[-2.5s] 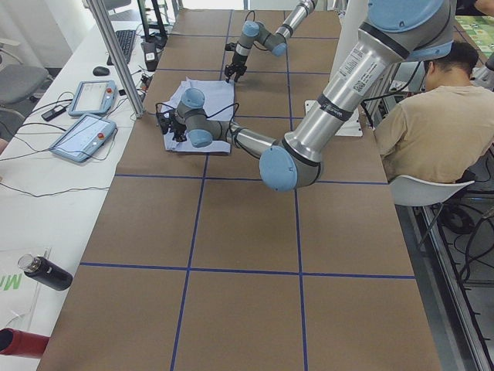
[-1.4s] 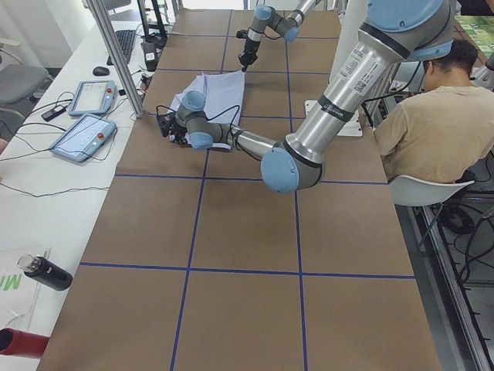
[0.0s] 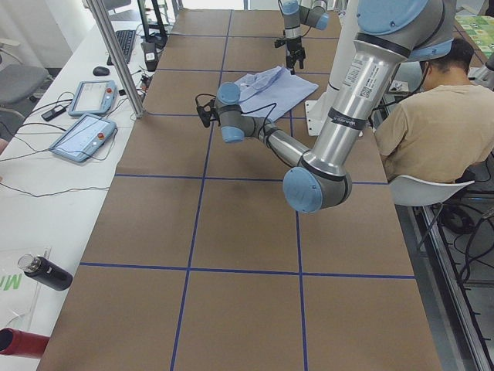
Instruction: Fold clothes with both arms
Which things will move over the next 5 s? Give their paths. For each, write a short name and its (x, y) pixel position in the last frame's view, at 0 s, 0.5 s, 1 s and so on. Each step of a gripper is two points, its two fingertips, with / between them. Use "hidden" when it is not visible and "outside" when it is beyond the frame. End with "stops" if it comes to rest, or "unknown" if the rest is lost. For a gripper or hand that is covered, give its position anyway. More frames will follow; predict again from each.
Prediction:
light blue shirt: (269, 94) (268, 94) (267, 94) (266, 94) (266, 94) (265, 95) (263, 96) (253, 101) (239, 108) (232, 111) (231, 112)
robot's left gripper: (216, 124)/(212, 116) (246, 132)/(241, 122) (253, 136)/(248, 126) (254, 137)/(250, 128) (254, 137)/(250, 129) (252, 134)/(251, 131) (249, 133)/(249, 133) (215, 133)/(215, 133) (182, 125)/(182, 125) (175, 123)/(174, 120) (179, 132)/(178, 121)
robot's right gripper: (297, 76)/(304, 70) (262, 76)/(272, 73) (258, 75)/(268, 72) (258, 74)/(268, 72) (257, 73)/(268, 71) (257, 73)/(267, 71) (257, 71)/(267, 69) (257, 71)/(268, 69) (257, 71)/(268, 69) (254, 71)/(265, 69) (258, 81)/(267, 78)

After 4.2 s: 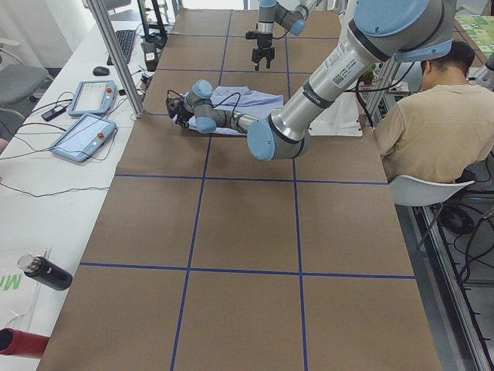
robot's left gripper: (177, 122)/(177, 122) (177, 127)/(175, 117) (180, 138)/(180, 126) (182, 144)/(182, 133) (182, 145)/(182, 134) (182, 145)/(182, 133) (182, 146)/(182, 134) (182, 146)/(182, 134) (182, 144)/(182, 132) (183, 146)/(183, 135) (184, 148)/(183, 136)
robot's right gripper: (257, 71)/(268, 69) (252, 73)/(263, 72) (266, 89)/(271, 82) (271, 98)/(269, 86) (268, 104)/(264, 92) (266, 102)/(261, 89) (259, 94)/(254, 81) (260, 84)/(255, 71) (256, 88)/(252, 75) (249, 96)/(246, 83) (243, 90)/(240, 77)

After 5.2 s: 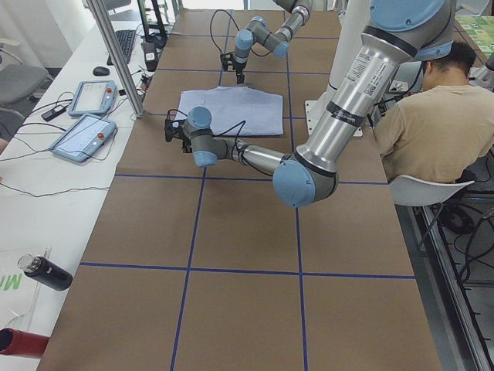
robot's left gripper: (184, 148)/(183, 136) (184, 148)/(183, 136) (184, 148)/(183, 136) (183, 145)/(183, 133) (183, 142)/(183, 130) (184, 141)/(183, 129) (184, 142)/(184, 130) (184, 141)/(184, 129) (184, 141)/(184, 129) (184, 140)/(184, 127) (193, 138)/(191, 124)
robot's right gripper: (239, 84)/(235, 71) (241, 79)/(239, 67) (252, 90)/(260, 83) (258, 95)/(269, 92) (264, 97)/(276, 95) (267, 99)/(279, 96) (269, 99)/(280, 96) (271, 100)/(280, 98) (273, 101)/(278, 99) (275, 98)/(276, 98) (275, 97)/(276, 97)

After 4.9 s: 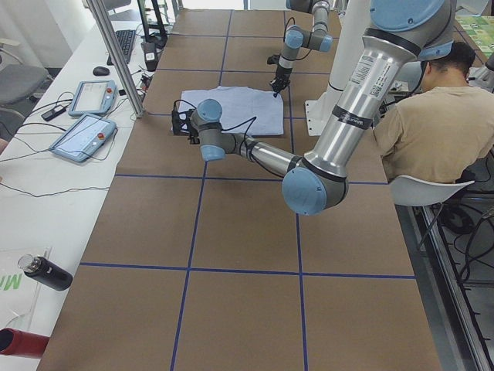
robot's left gripper: (189, 138)/(188, 125) (228, 129)/(224, 116) (261, 131)/(256, 118) (279, 135)/(272, 118) (284, 136)/(278, 122) (285, 134)/(280, 122) (285, 134)/(281, 124) (283, 130)/(282, 128) (283, 123)/(283, 123) (290, 109)/(290, 109) (290, 99)/(290, 99)
robot's right gripper: (275, 97)/(276, 97) (276, 96)/(276, 96) (276, 96)/(276, 96) (276, 96)/(276, 96) (276, 96)/(277, 96) (276, 96)/(277, 96) (276, 96)/(277, 96) (276, 96)/(277, 96) (276, 94)/(277, 94) (282, 90)/(283, 90) (282, 78)/(283, 78)

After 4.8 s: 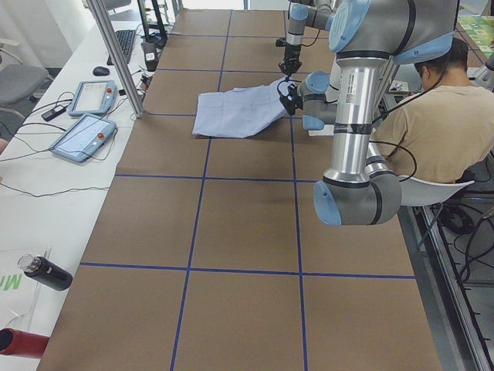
light blue shirt: (240, 111) (236, 111) (233, 111) (227, 113) (221, 114) (215, 114) (209, 113) (205, 113) stops
robot's left gripper: (292, 102)/(292, 102) (276, 95)/(276, 95) (247, 98)/(246, 98) (226, 105)/(226, 105) (211, 111)/(211, 111) (201, 122)/(201, 122) (195, 124)/(195, 124) (189, 128)/(188, 128) (183, 134)/(177, 124) (184, 130)/(179, 120) (198, 133)/(195, 122)
robot's right gripper: (287, 83)/(288, 83) (269, 74)/(269, 74) (243, 75)/(244, 75) (225, 82)/(226, 82) (213, 90)/(213, 90) (204, 94)/(205, 93) (196, 94)/(197, 94) (189, 94)/(191, 94) (176, 87)/(189, 87) (182, 83)/(198, 82) (190, 77)/(203, 74)

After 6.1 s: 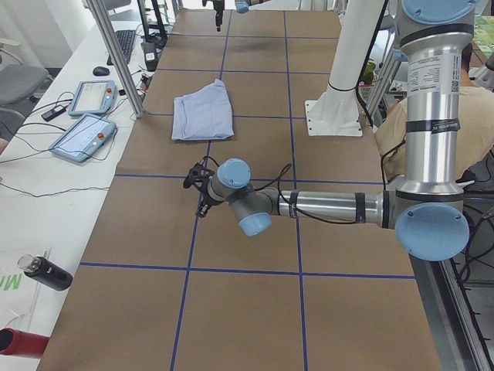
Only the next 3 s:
robot's left gripper: (199, 214)/(208, 200) (190, 251)/(201, 235) (187, 256)/(200, 232) (196, 246)/(207, 221) (202, 245)/(213, 220) (201, 243)/(212, 219) (200, 242)/(212, 217)
robot's right gripper: (221, 31)/(222, 25) (237, 23)/(237, 17) (242, 19)/(242, 14) (243, 22)/(242, 18) (242, 21)/(242, 16) (242, 18)/(242, 12) (241, 17)/(242, 12)

